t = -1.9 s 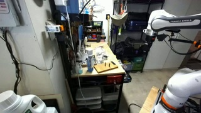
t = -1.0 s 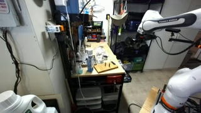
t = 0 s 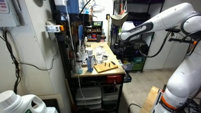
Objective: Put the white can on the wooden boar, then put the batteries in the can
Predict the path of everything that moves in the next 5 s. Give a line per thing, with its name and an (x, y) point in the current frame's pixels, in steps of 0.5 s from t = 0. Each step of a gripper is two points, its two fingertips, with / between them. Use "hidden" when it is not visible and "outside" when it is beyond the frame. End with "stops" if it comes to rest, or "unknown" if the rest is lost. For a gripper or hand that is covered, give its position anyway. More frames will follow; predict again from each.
small white metal can: (105, 57) (105, 57) (105, 57) (105, 57) (105, 57) (106, 57) (106, 57) (111, 54) (115, 55) (114, 56) (112, 57)
gripper: (122, 52)/(116, 52) (120, 50)/(113, 51) (115, 53)/(109, 54) (113, 56)/(107, 56) (111, 57)/(105, 57) (110, 59)/(107, 59) (110, 57)/(110, 57) (115, 54)/(115, 54) (118, 55)/(118, 55) (117, 57)/(117, 57) (115, 57)/(115, 57)

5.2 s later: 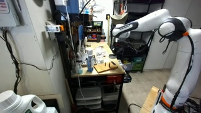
small white metal can: (113, 56) (110, 60) (109, 61) (104, 63) (102, 66) stops
gripper: (115, 56)/(114, 56) (111, 60)/(111, 60) (110, 60)/(110, 61) (105, 62)/(105, 62) (102, 65)/(102, 65) (103, 66)/(102, 66) (103, 62)/(102, 65) (106, 58)/(103, 60) (109, 57)/(105, 58) (111, 58)/(106, 59) (114, 60)/(108, 59)

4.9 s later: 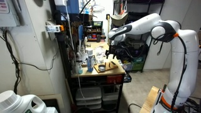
gripper: (113, 59)/(108, 59) (114, 61)/(107, 60) (112, 63)/(105, 60) (111, 63)/(104, 61) (111, 64)/(104, 62) (111, 65)/(104, 63) (111, 65)/(105, 64) stops

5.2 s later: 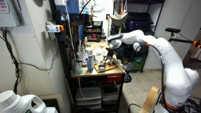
gripper: (110, 65)/(105, 64) (109, 65)/(106, 64) (109, 64)/(105, 63) (112, 60)/(106, 58) (113, 60)/(107, 58) (111, 61)/(104, 60) (111, 62)/(104, 61) (112, 62)/(105, 61) (113, 64)/(107, 63) (112, 65)/(106, 64) (110, 65)/(106, 64)

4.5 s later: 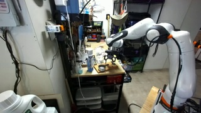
black and copper battery: (107, 65) (108, 65) (108, 65) (108, 65) (108, 64) (109, 64) (109, 64) (110, 64) (110, 63) stops

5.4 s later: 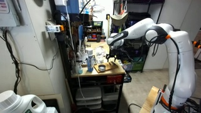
black and copper battery: (110, 64) (110, 64) (111, 64) (111, 64) (111, 64) (110, 62) (107, 63) (103, 65) (102, 66) (101, 67) (101, 68)
black and copper battery: (112, 64) (112, 64) (112, 64) (112, 64) (112, 64) (111, 62) (108, 63) (104, 65) (102, 66) (102, 67) (102, 68)
gripper: (115, 62)/(108, 62) (115, 62)/(109, 62) (114, 63)/(109, 64) (113, 63)/(111, 64) (113, 63)/(111, 64) (112, 62)/(110, 62) (109, 63)/(107, 63) (105, 65)/(103, 65) (103, 67)/(101, 66) (103, 67)/(101, 67) (104, 65)/(99, 65)

